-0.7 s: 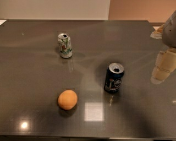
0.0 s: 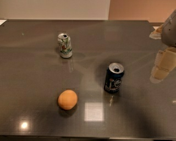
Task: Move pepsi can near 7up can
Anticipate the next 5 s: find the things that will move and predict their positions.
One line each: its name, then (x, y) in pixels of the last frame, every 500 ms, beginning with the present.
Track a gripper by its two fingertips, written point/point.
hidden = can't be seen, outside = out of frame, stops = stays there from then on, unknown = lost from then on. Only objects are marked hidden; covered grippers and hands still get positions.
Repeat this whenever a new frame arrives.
dark blue pepsi can: (114, 78) (114, 78) (114, 78) (114, 78) (114, 78) (114, 78) (114, 78) (113, 79) (111, 75) (108, 67) (102, 58)
robot gripper: (150, 36)/(153, 82) (142, 42)/(147, 84) (133, 48)/(141, 89) (124, 53)/(134, 94) (119, 54)/(130, 95) (116, 54)/(126, 95) (111, 60)/(119, 93) (109, 64)/(114, 85) (106, 61)/(110, 77) (102, 54)/(105, 69) (97, 46)/(100, 59)

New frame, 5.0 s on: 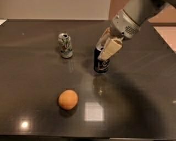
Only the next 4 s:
dark blue pepsi can: (102, 58) (95, 54) (90, 51) (85, 49) (83, 49) (82, 50) (81, 50) stops
robot gripper: (97, 46)/(100, 59) (90, 42)/(93, 54) (84, 40)/(87, 51) (80, 38)/(83, 49) (78, 38)/(81, 49) (76, 40)/(80, 50) (75, 40)/(78, 50) (75, 38)/(79, 51) (76, 32)/(83, 55)

